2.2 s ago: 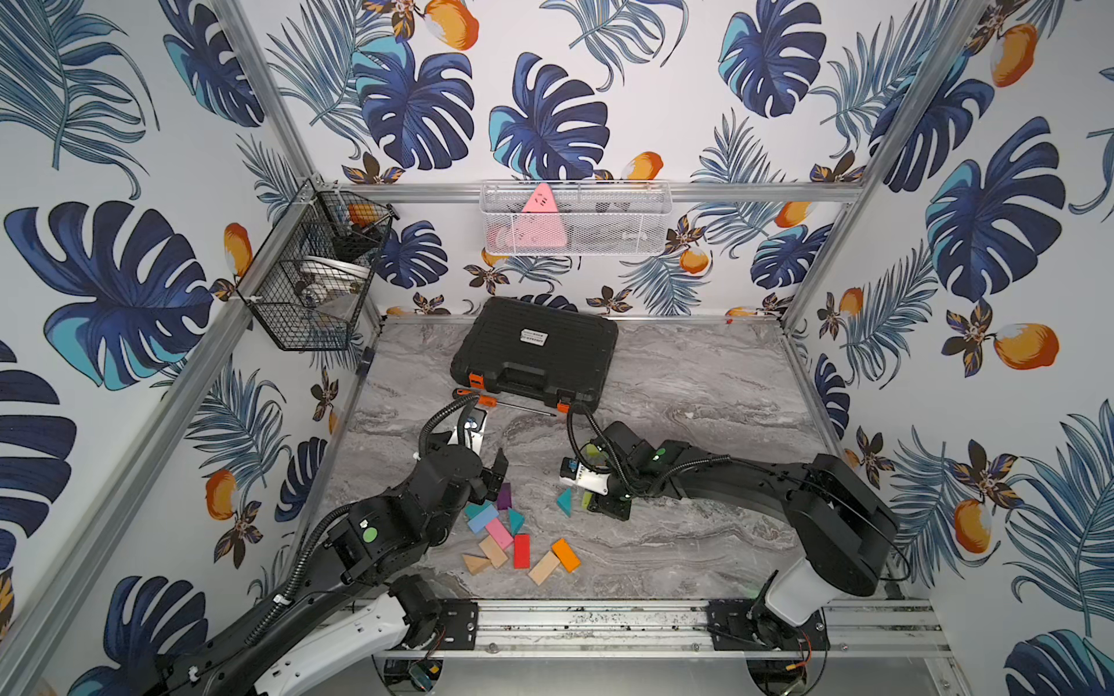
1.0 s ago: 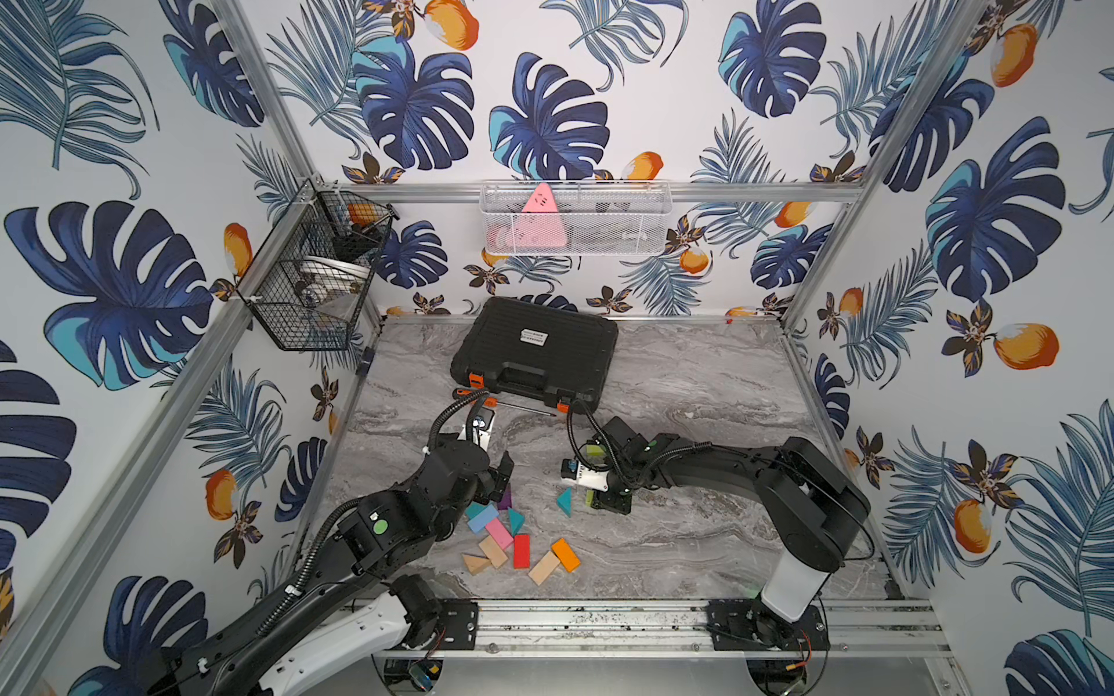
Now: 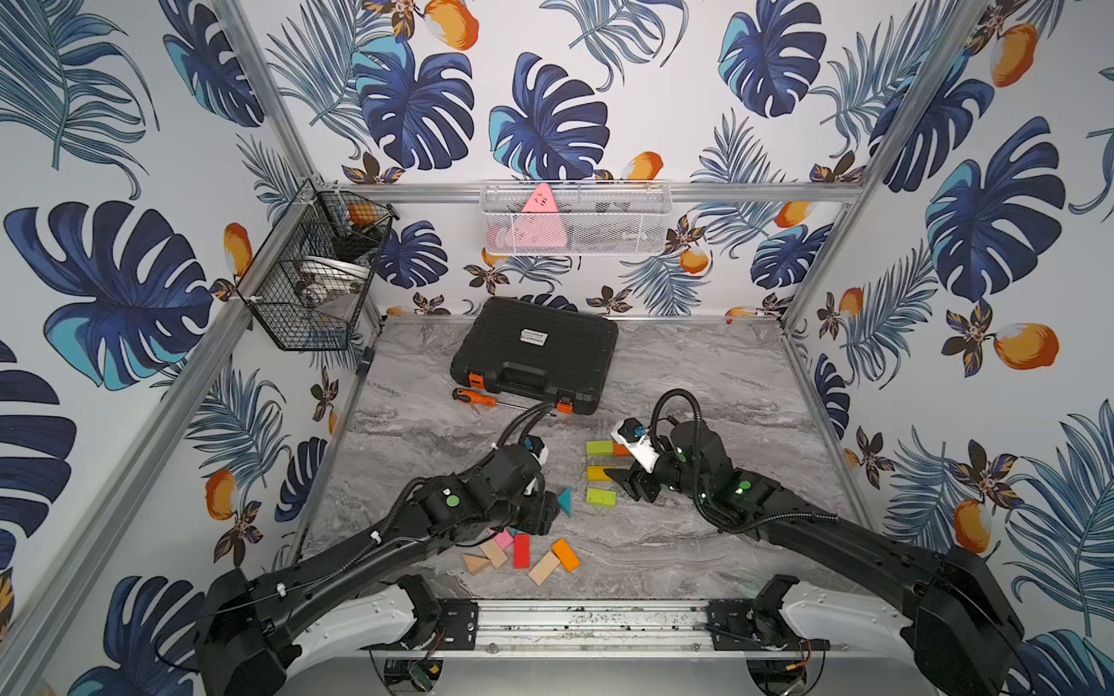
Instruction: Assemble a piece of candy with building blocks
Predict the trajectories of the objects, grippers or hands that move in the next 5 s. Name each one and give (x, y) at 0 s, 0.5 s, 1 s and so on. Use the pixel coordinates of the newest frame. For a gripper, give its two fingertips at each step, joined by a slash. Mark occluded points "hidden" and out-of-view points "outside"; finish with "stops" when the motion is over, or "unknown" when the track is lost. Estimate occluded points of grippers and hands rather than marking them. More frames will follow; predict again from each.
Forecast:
robot's left gripper: (530, 501)/(560, 511) (543, 551)/(575, 562) (546, 549)/(577, 560) (570, 548)/(601, 561) (575, 554)/(599, 568) (580, 560)/(593, 568) (602, 530)/(614, 541) (647, 480)/(655, 493) (642, 482)/(647, 495) (633, 495)/(637, 508) (636, 495)/(639, 508)
robot's right gripper: (606, 470)/(623, 444) (629, 445)/(654, 429) (630, 443)/(656, 427) (630, 444)/(656, 428) (631, 443)/(657, 427) (635, 439)/(663, 425) (680, 424)/(710, 424) (709, 421)/(740, 432) stops

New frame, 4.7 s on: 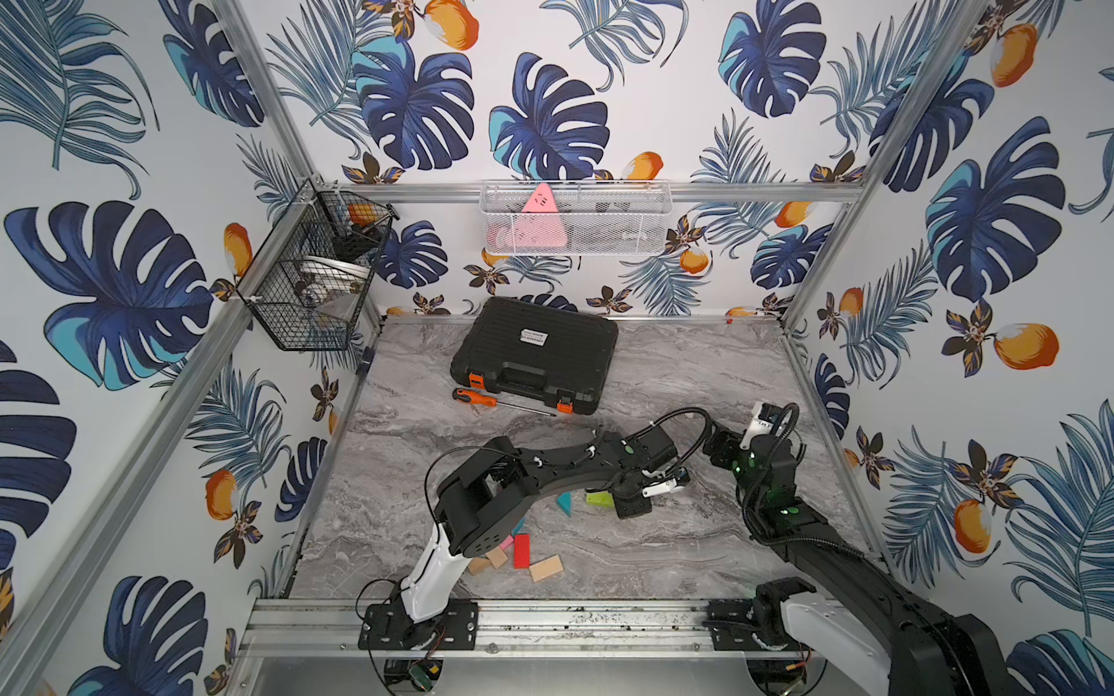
robot's left gripper: (633, 496)/(637, 509) (636, 495)/(640, 508) (636, 486)/(641, 507) (628, 455)/(638, 482) (577, 476)/(593, 486) (580, 485)/(585, 488) stops
robot's right gripper: (712, 422)/(744, 433) (708, 422)/(740, 433) (705, 422)/(738, 431) (705, 420)/(738, 430) (696, 429)/(718, 437) (657, 480)/(665, 482) (654, 494)/(656, 495) (650, 503)/(650, 503) stops

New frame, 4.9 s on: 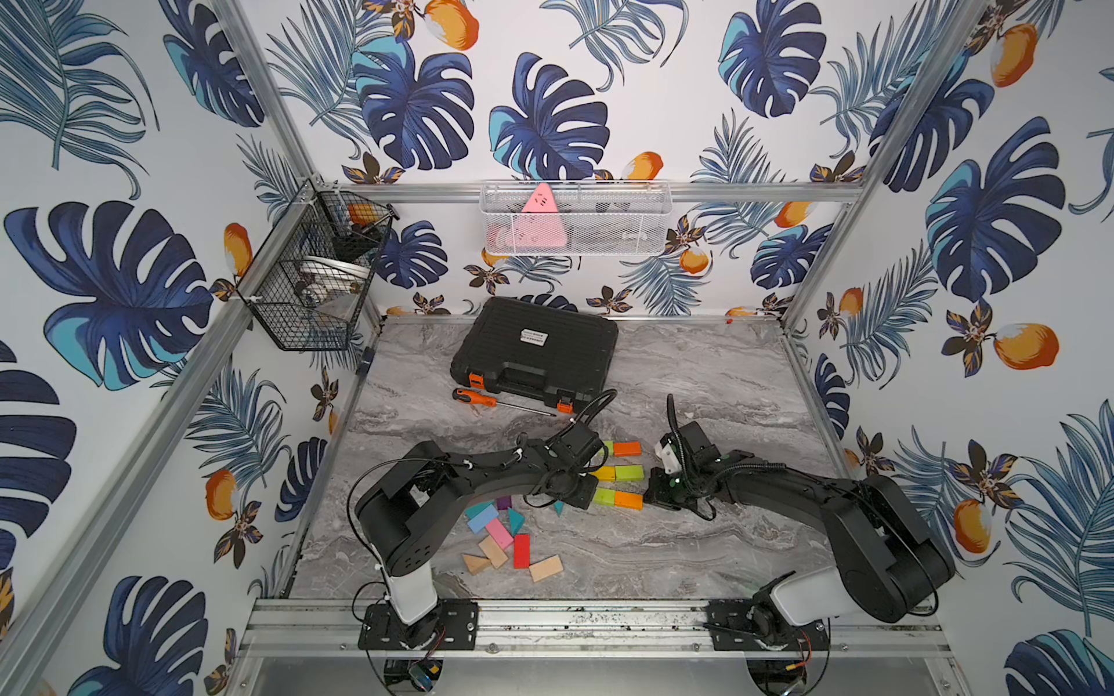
orange rectangular block: (628, 499) (628, 496) (628, 492) (632, 487) (630, 477) stops
lime green block: (601, 496) (601, 492) (601, 489) (604, 482) (604, 477) stops
robot's left gripper: (581, 494)/(585, 496) (580, 493)/(585, 495) (582, 490)/(586, 491) (585, 487)/(589, 488) (583, 484)/(588, 485) (583, 483)/(587, 485) (583, 482)/(588, 484) (583, 482)/(588, 484) (582, 478)/(587, 480) stops
robot's right gripper: (644, 499)/(647, 500) (642, 495)/(645, 495) (643, 492)/(646, 493) (645, 487)/(648, 488) (642, 477)/(645, 477) stops

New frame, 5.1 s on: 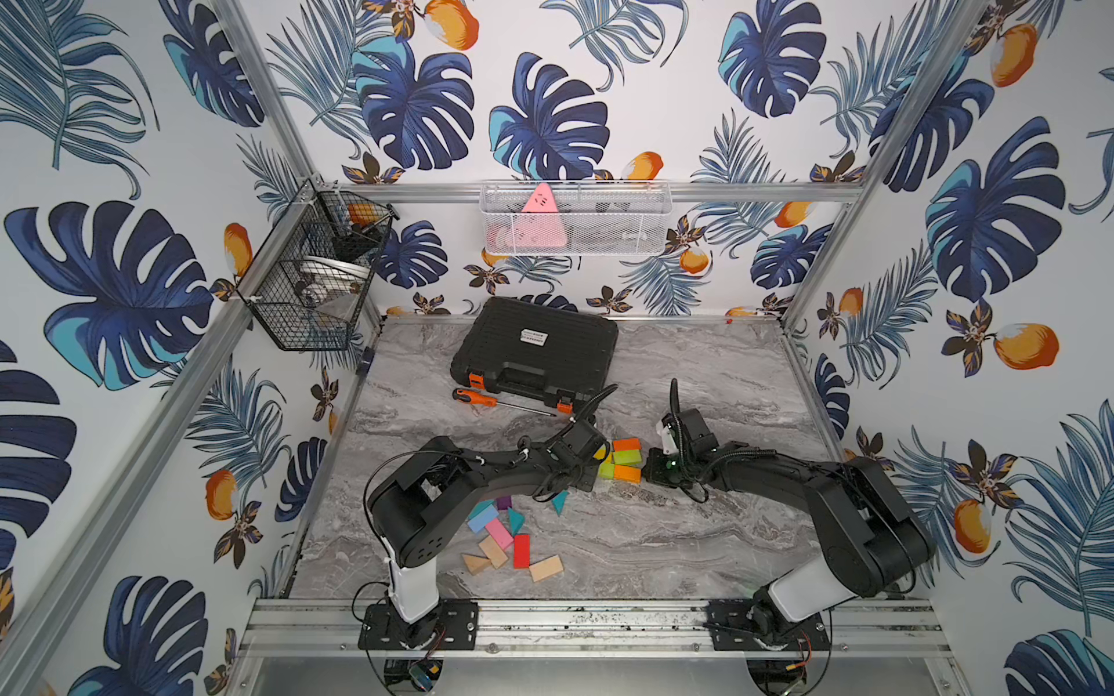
robot's left gripper: (580, 472)/(585, 474) (578, 472)/(584, 474) (577, 473)/(583, 476) (574, 474)/(583, 477) (570, 474)/(583, 479) (566, 474)/(581, 479) (555, 470)/(570, 474) (557, 439)/(570, 440) (570, 444)/(580, 445) (576, 451)/(585, 452) (576, 453)/(587, 454)
robot's right gripper: (641, 475)/(645, 476) (639, 474)/(643, 475) (641, 472)/(645, 474) (641, 472)/(645, 473) (641, 471)/(646, 473) (644, 475)/(649, 476) (659, 464)/(665, 466) (650, 447)/(656, 449) (645, 447)/(650, 449) stops

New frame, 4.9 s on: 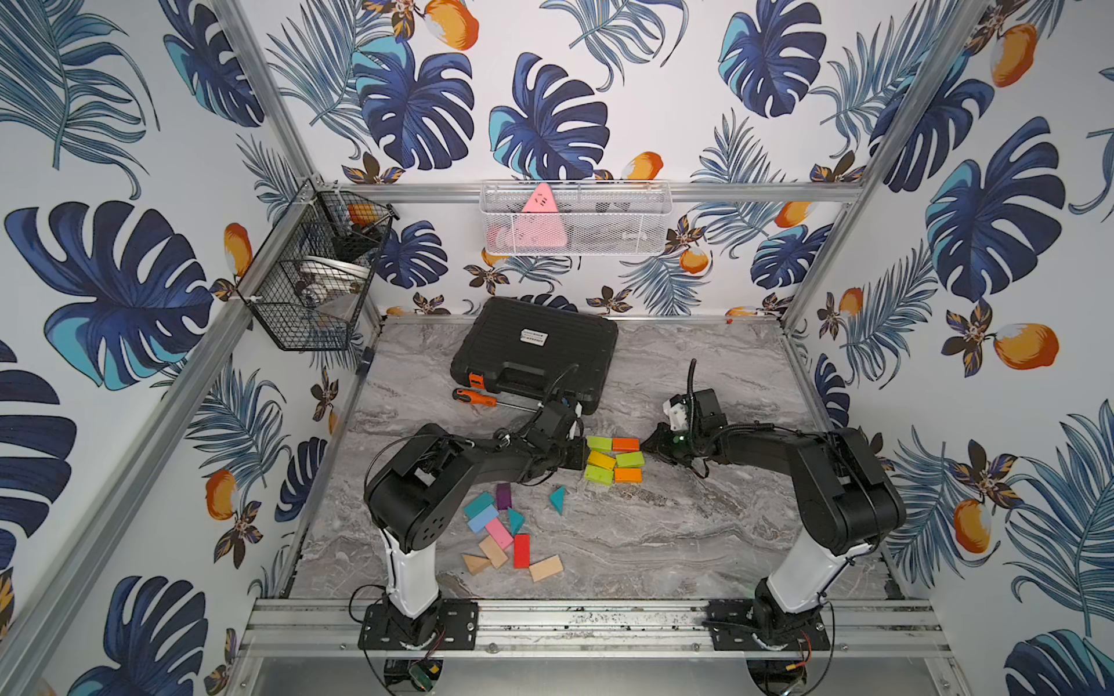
robot's left gripper: (577, 453)/(588, 454) (566, 458)/(578, 460) (568, 463)/(579, 464) (570, 464)/(580, 466) (569, 467)/(579, 468) (569, 468)/(579, 469) (572, 469)/(582, 470) (575, 469)/(585, 470) (566, 475)/(577, 477) stops
robot's right gripper: (642, 448)/(646, 451) (648, 454)/(654, 457) (647, 463)/(651, 465) (642, 466)/(646, 468) (641, 466)/(645, 468) (639, 466)/(642, 468) (637, 466)/(641, 468) (636, 464)/(641, 466) (643, 466)/(651, 469) (641, 478)/(647, 480) (639, 484)/(644, 486)

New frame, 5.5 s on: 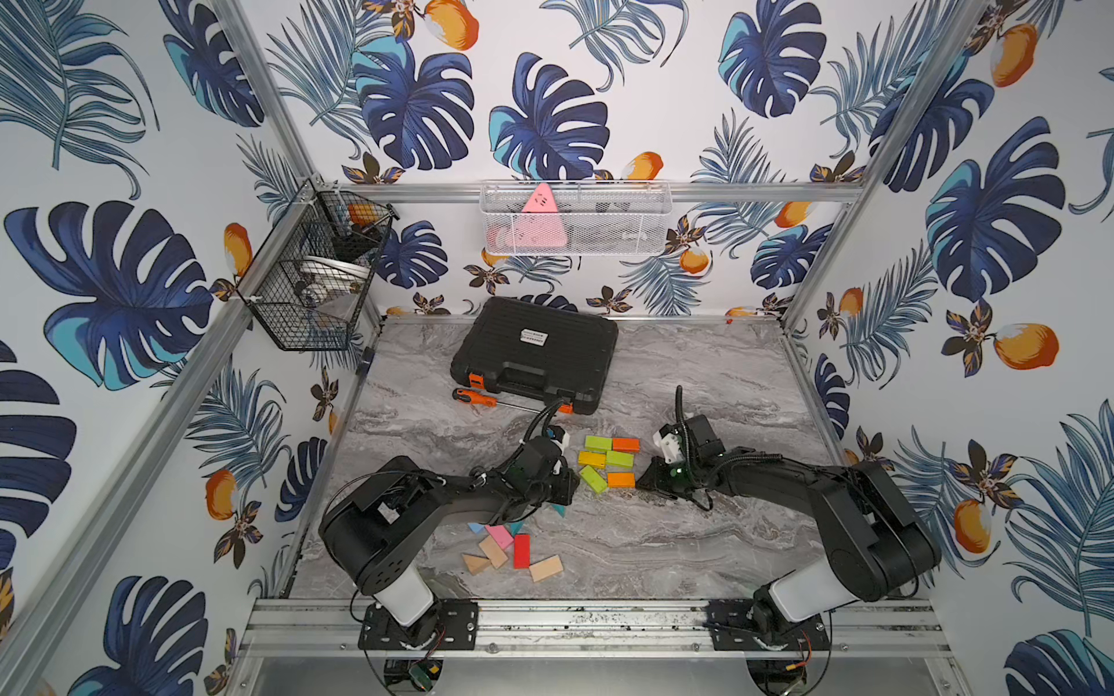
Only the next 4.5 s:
robot's right gripper: (637, 486)/(642, 488) (643, 487)/(655, 491) (607, 517)/(612, 517) (595, 505)/(599, 505) (595, 496)/(599, 496) (599, 492)/(604, 493) (614, 468)/(620, 469) (609, 492)/(616, 492) (600, 496)/(606, 496) (600, 489)/(606, 490)

